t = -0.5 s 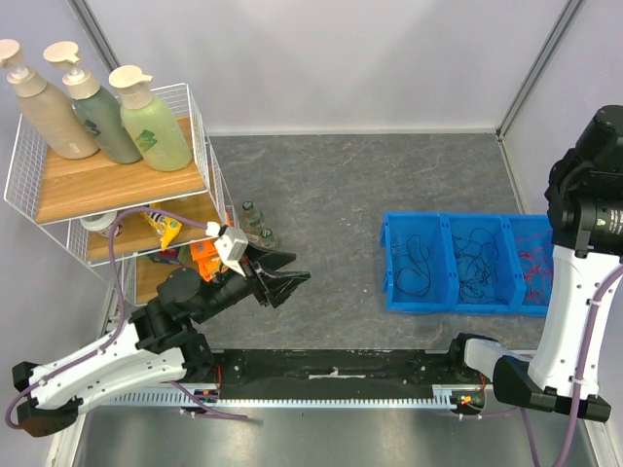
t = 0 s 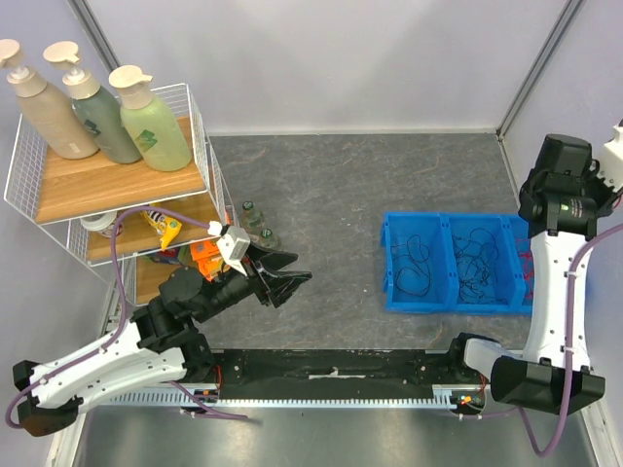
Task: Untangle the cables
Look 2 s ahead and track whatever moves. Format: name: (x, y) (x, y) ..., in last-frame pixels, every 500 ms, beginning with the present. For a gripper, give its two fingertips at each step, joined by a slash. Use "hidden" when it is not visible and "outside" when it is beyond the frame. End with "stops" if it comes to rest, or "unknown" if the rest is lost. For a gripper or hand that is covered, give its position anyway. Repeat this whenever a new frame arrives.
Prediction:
robot's right gripper: (612, 212)/(612, 212) (571, 254)/(571, 254) (547, 269)/(549, 272) (495, 185)/(522, 202) (384, 170)/(419, 170)

